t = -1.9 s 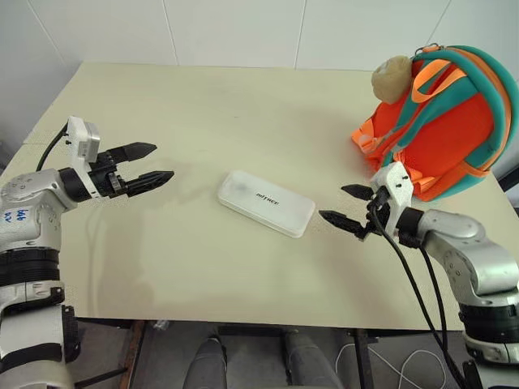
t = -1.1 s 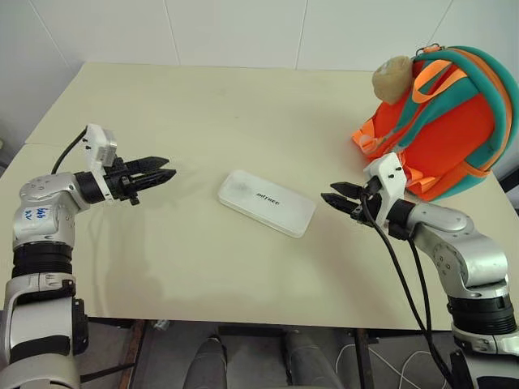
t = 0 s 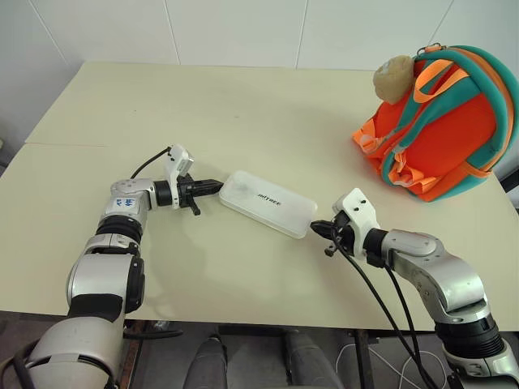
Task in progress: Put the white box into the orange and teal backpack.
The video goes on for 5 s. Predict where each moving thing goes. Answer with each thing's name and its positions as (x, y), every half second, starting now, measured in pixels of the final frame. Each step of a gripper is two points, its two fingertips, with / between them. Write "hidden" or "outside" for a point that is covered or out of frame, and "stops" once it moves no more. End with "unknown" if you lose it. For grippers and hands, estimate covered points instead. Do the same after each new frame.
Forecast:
white plastic box: (268, 204) (263, 215) (262, 230) (268, 241) (270, 243) (270, 243) (270, 243) (271, 243) (273, 243) stops
left gripper: (223, 183)/(223, 186) (214, 198)/(214, 201) (210, 223)/(210, 225) (213, 240)/(213, 242) (216, 227)/(216, 230) (209, 213)/(213, 220) (201, 213)/(210, 219) (210, 226)/(217, 219) (227, 232)/(238, 228) (238, 230)/(251, 225) (239, 233)/(245, 231)
right gripper: (312, 223)/(311, 225) (310, 230)/(308, 233) (315, 238)/(314, 241) (324, 244)/(323, 246) (332, 245)/(331, 248) (344, 241)/(341, 253) (349, 230)/(337, 260) (348, 227)/(335, 257) (344, 225)/(330, 255) (341, 228)/(327, 257) (349, 224)/(332, 253)

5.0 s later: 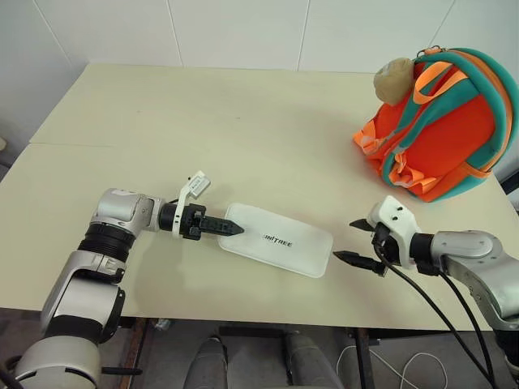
white plastic box: (276, 240) (272, 231) (263, 194) (244, 153) (238, 146) (218, 134) (207, 126) (211, 120) (215, 105) (230, 123) (265, 143)
orange and teal backpack: (441, 126) (441, 126) (441, 126) (433, 118) (430, 119) (399, 131) (370, 156) (362, 182) (362, 181) stops
beige plush keychain: (394, 79) (394, 79) (394, 79) (382, 73) (376, 77) (334, 98) (294, 147) (284, 180) (291, 180) (295, 178) (296, 178)
left gripper: (239, 233)/(245, 231) (235, 230)/(239, 229) (229, 201)/(233, 199) (212, 171)/(216, 168) (208, 164)/(212, 160) (191, 151)/(194, 148) (182, 143)/(185, 140) (181, 139)/(185, 135) (172, 125)/(176, 125) (177, 131)/(185, 138) (221, 136)/(224, 151)
right gripper: (349, 224)/(332, 253) (387, 166)/(363, 177) (386, 124)/(372, 119) (389, 115)/(379, 111) (371, 116)/(365, 113) (336, 130)/(331, 126) (312, 189)/(307, 192) (316, 231)/(314, 237) (328, 227)/(326, 234) (331, 222)/(328, 228) (329, 221)/(326, 226)

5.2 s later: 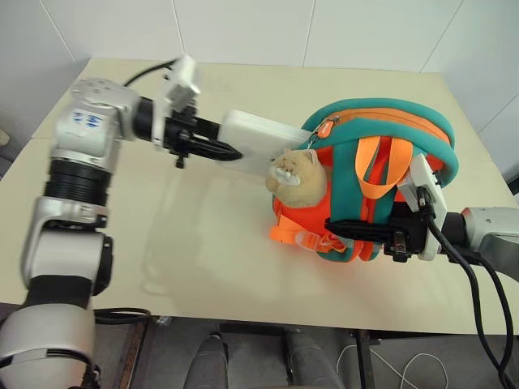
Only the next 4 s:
white plastic box: (281, 150) (323, 160) hidden hidden hidden hidden hidden hidden hidden
beige plush keychain: (296, 178) (292, 175) (294, 173) (290, 169) (291, 169) (295, 167) (240, 152) (242, 179) (246, 193)
left gripper: (242, 138)/(242, 156) (295, 150)/(290, 168) (305, 142)/(295, 169) (257, 127)/(266, 159) (278, 147)/(285, 187) (284, 155)/(289, 171) (231, 142)/(234, 151) (233, 166)/(238, 179) (236, 177)/(242, 193)
right gripper: (328, 220)/(325, 226) (325, 218)/(322, 224) (321, 216)/(319, 222) (319, 214)/(316, 220) (317, 215)/(315, 220) (317, 216)/(315, 221) (316, 226)/(315, 231) (323, 226)/(321, 231) (328, 225)/(326, 230)

